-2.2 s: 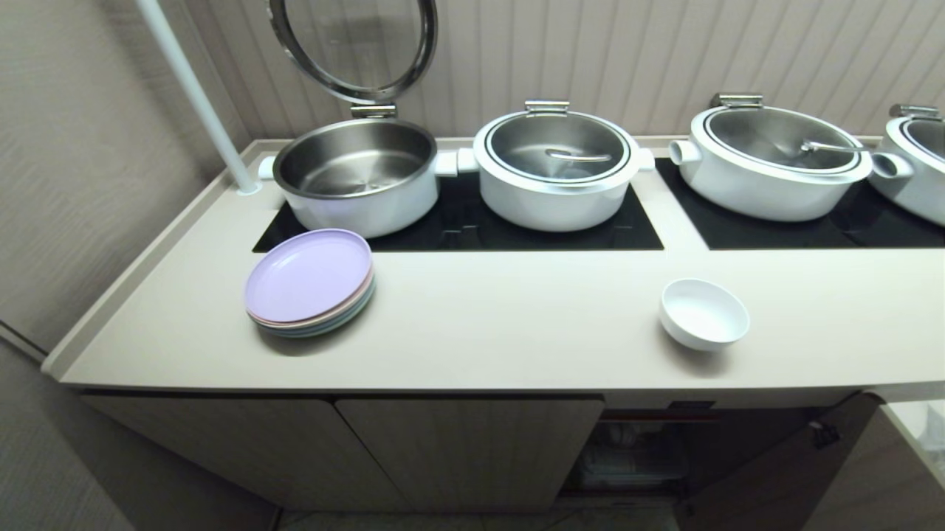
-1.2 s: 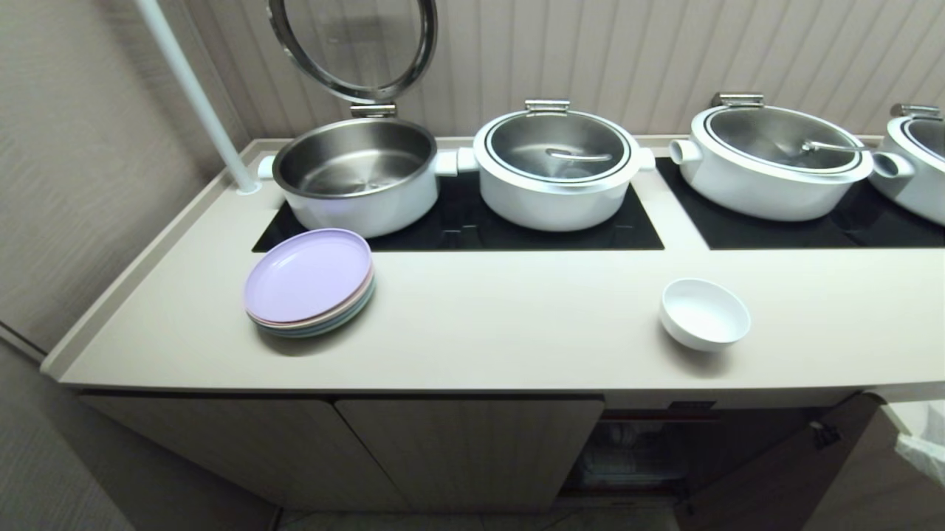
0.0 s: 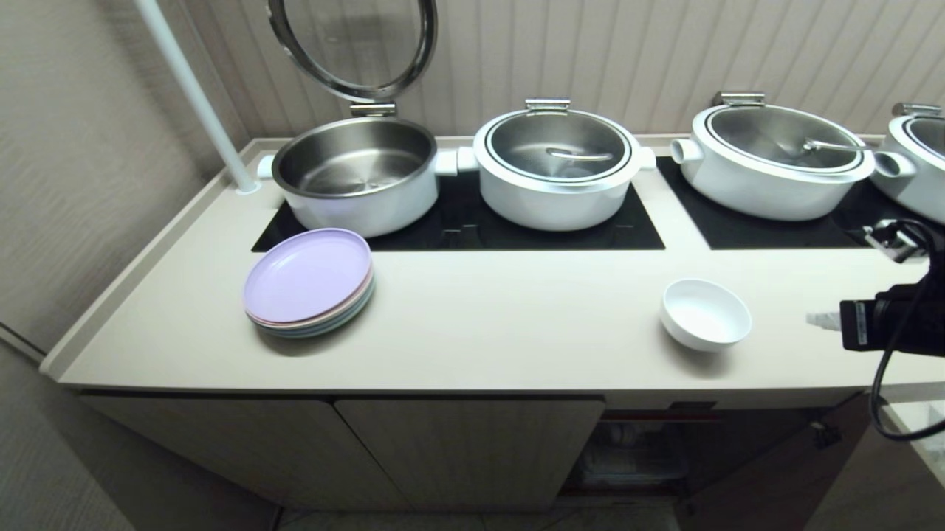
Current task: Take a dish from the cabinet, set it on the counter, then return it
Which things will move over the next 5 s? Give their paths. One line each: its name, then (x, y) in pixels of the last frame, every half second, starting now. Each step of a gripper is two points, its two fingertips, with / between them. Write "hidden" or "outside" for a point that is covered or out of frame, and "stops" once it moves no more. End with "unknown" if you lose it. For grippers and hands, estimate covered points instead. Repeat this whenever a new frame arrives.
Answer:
robot's right gripper: (812, 322)/(814, 321) (789, 301)/(792, 301) (787, 304)/(790, 304) (762, 309)/(786, 311) (735, 312)/(783, 314) (723, 316)/(779, 319) (707, 317)/(765, 319) (701, 318)/(759, 320) (695, 315)/(753, 318) (695, 316)/(750, 320) (717, 318)/(729, 318)

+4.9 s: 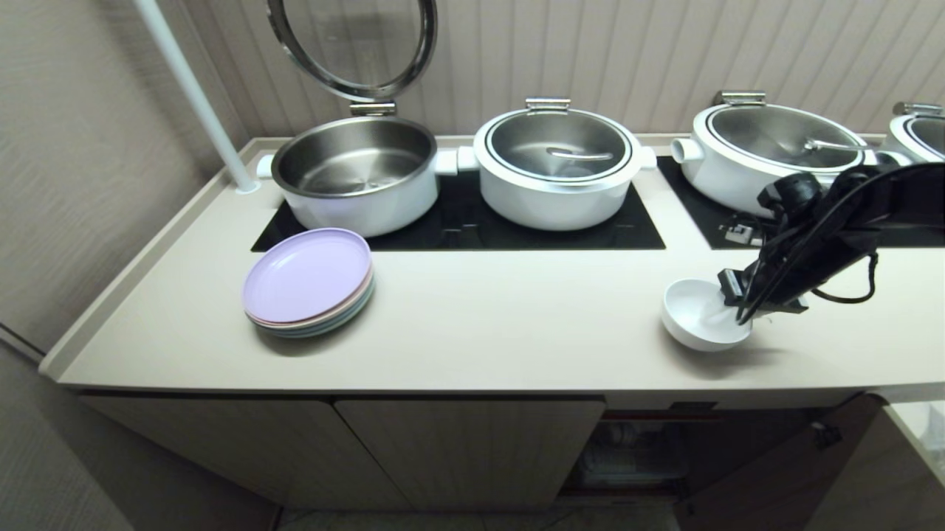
white bowl: (706, 314) (699, 304) (700, 305) (703, 309) (711, 313) (721, 316) (741, 325) (775, 345) (810, 374) (852, 454) (874, 515)
robot's right gripper: (709, 317)/(738, 319) (721, 316)/(728, 316) (724, 315)/(730, 316) (727, 319)/(733, 320) (730, 322)/(736, 324) (740, 328)/(747, 330) (760, 334)/(767, 336) (793, 339)/(800, 342) (837, 386)/(845, 389) (886, 474)/(895, 476) outside

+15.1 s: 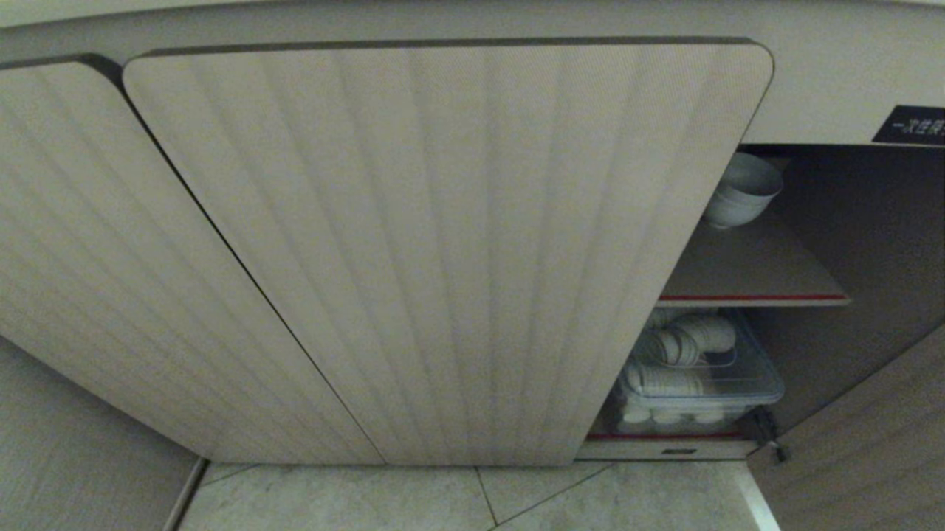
white bowl: hidden hidden (859, 530) (851, 523) (838, 512) (811, 484) (788, 451) (776, 418) (768, 389) (760, 366) (757, 346)
robot's right gripper: outside outside outside outside outside (833, 500)/(841, 503) (805, 468)/(813, 473) (803, 443)/(811, 449) (793, 420)/(800, 426) (783, 398)/(790, 405) (778, 378)/(785, 385)

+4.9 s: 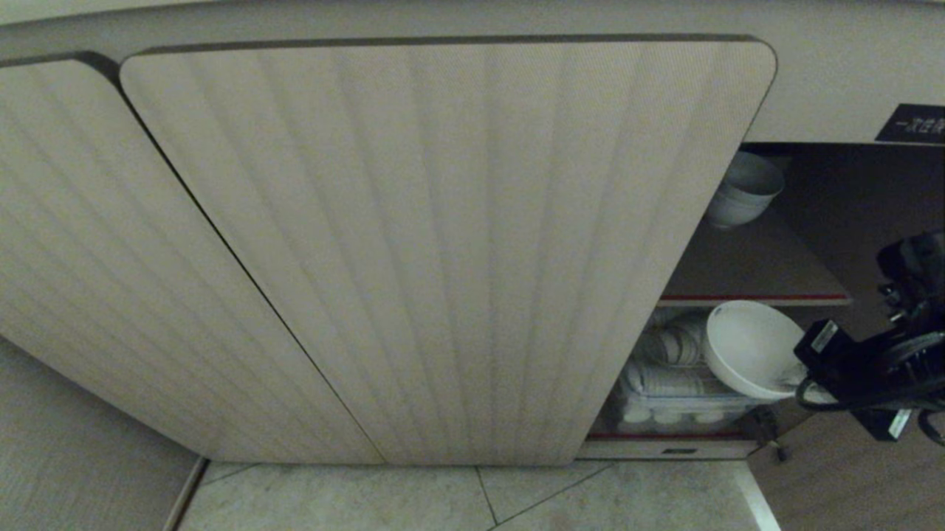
white bowl: (758, 350) (755, 326) (751, 312) (749, 298) (751, 288) (756, 278) (757, 269) (750, 264) (743, 258) (735, 257) (729, 261)
robot's right gripper: (779, 382)/(786, 388) (772, 361)/(778, 367) (768, 344)/(773, 350) (764, 333)/(769, 340) (762, 323)/(766, 329) (766, 314)/(769, 321) (767, 304)/(770, 311) (762, 299)/(764, 306) (756, 292)/(758, 299) (741, 290)/(743, 296) (736, 292)/(739, 299)

